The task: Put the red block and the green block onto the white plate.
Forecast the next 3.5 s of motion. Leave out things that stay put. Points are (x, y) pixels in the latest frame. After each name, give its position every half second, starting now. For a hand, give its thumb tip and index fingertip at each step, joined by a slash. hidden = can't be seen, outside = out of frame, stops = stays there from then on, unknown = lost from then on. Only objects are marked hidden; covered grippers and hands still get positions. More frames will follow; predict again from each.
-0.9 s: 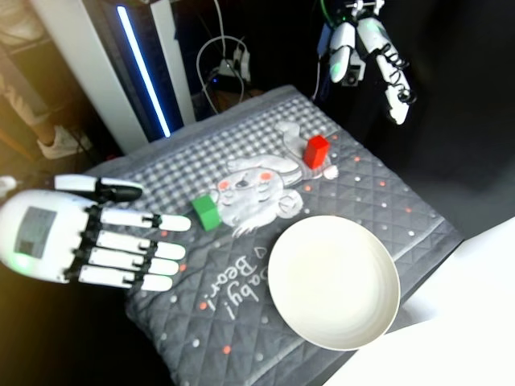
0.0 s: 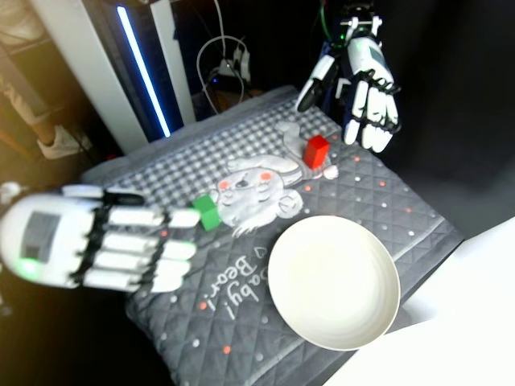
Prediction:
red block: (316, 152) (316, 152) (316, 152) (315, 151) (313, 148) (312, 148) (319, 183) (336, 235)
green block: (207, 212) hidden (207, 212) (207, 212) (206, 210) (205, 210) (262, 232) (307, 260)
left robot hand: (144, 199)/(200, 217) (188, 176)/(255, 177) (189, 202)/(245, 217) (191, 203)/(238, 220) (191, 204)/(231, 220) (192, 205)/(228, 221) (246, 228)/(288, 243) (286, 253)/(340, 277)
right robot hand: (300, 110)/(348, 143) (295, 120)/(336, 157) (296, 131)/(327, 176) (300, 136)/(320, 172) (302, 139)/(314, 167) (303, 143)/(311, 168) (311, 170)/(320, 204) (323, 226)/(352, 253)

